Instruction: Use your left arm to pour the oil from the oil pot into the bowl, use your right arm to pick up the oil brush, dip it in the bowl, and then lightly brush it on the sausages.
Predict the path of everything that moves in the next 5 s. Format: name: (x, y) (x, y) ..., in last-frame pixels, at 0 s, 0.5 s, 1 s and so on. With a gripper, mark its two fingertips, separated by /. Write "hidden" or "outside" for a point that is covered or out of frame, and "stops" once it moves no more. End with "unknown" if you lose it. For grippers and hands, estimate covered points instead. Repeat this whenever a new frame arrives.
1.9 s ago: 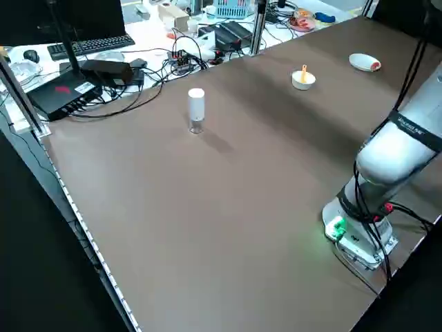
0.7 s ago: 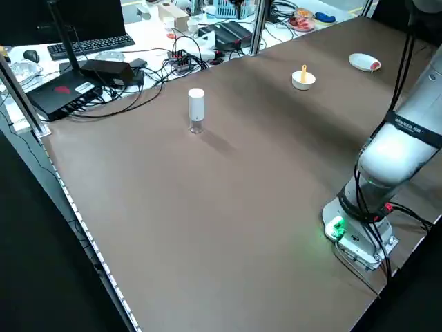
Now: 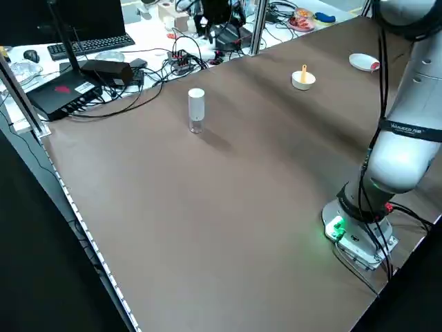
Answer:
white and clear oil bottle: (197, 111) (197, 111) (197, 111) (197, 111) (197, 111) (197, 111) (197, 111) (198, 109) (199, 107) (206, 98) (226, 76)
left gripper: (209, 43)/(240, 40) (194, 55)/(225, 55) (182, 64)/(211, 67) (176, 73)/(204, 79) (178, 83)/(205, 92) (181, 92)/(207, 102) (185, 100)/(209, 113) (188, 100)/(208, 111) (191, 99)/(208, 108) (201, 91)/(214, 98) (222, 68)/(235, 76)

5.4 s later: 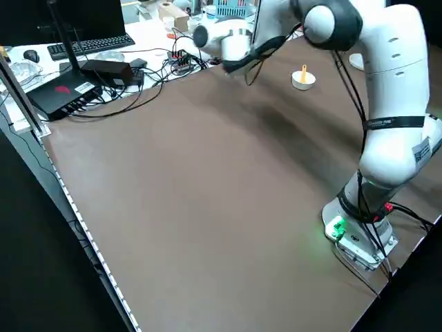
white and clear oil bottle: (242, 58) (270, 59) (285, 62) (291, 69) (293, 76) (293, 78) (294, 80) (288, 76) (278, 70) (262, 71) (241, 75)
left gripper: (239, 50)/(251, 57) (268, 50)/(279, 60) (285, 53)/(294, 63) (291, 61)/(300, 71) (294, 69)/(303, 80) (295, 70)/(303, 82) (295, 72)/(303, 84) (288, 68)/(296, 79) (277, 61)/(287, 71) (260, 62)/(271, 70) (238, 66)/(250, 75)
right gripper: outside outside outside outside outside outside (337, 18)/(343, 23) (330, 26)/(336, 30) (320, 36)/(326, 41) (314, 44)/(321, 48) (310, 50)/(317, 54)

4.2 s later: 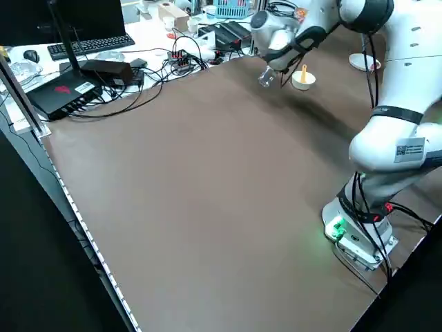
white and clear oil bottle: (275, 68) (254, 73) (233, 77) (213, 82) (203, 92) (194, 102) (191, 105) (189, 107) stops
left gripper: (273, 59)/(284, 68) (251, 64)/(263, 72) (229, 68)/(242, 77) (209, 73)/(222, 82) (199, 83)/(212, 91) (189, 93)/(203, 101) (180, 96)/(198, 107) (172, 98)/(192, 113) (171, 93)/(194, 110) (192, 73)/(217, 83) (212, 52)/(239, 55)
right gripper: (316, 40)/(323, 45) (312, 46)/(319, 51) (309, 52)/(316, 57) (306, 58)/(313, 62) (303, 61)/(309, 65) (299, 63)/(306, 68) stops

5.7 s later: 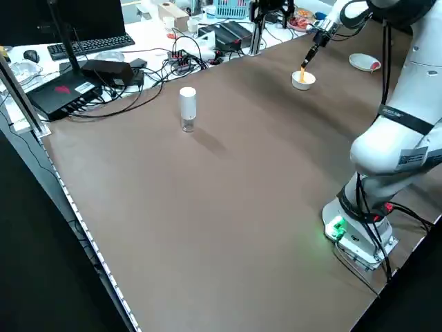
orange oil brush: (302, 76) (302, 76) (302, 75) (302, 74) (310, 61) (337, 50) (363, 42) (372, 51) stops
left gripper: (258, 29)/(285, 28) (261, 23)/(287, 22) (263, 18)/(289, 15) (266, 12)/(290, 8) (260, 13)/(283, 9) (258, 13)/(281, 9) (256, 13)/(278, 10) stops
right gripper: (302, 66)/(304, 68) (302, 65)/(304, 67) (302, 63)/(304, 65) (302, 61)/(304, 63) (309, 47)/(312, 48) (334, 37)/(337, 38) (357, 31)/(360, 31) (364, 42)/(367, 41) stops

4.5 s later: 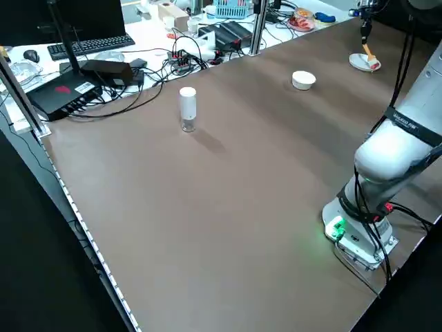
orange oil brush: (369, 55) (373, 53) (373, 53) (370, 55) (364, 58) (366, 55) (370, 51) (354, 54) (330, 59) (307, 65) (304, 69)
right gripper: (363, 44)/(366, 44) (366, 44)/(369, 44) (365, 44)/(369, 44) (362, 46)/(365, 45) (356, 49)/(360, 49) (358, 46)/(362, 45) (361, 42)/(365, 41) (347, 44)/(351, 44) (328, 48)/(331, 49) (308, 52)/(311, 54) (305, 52)/(310, 56)

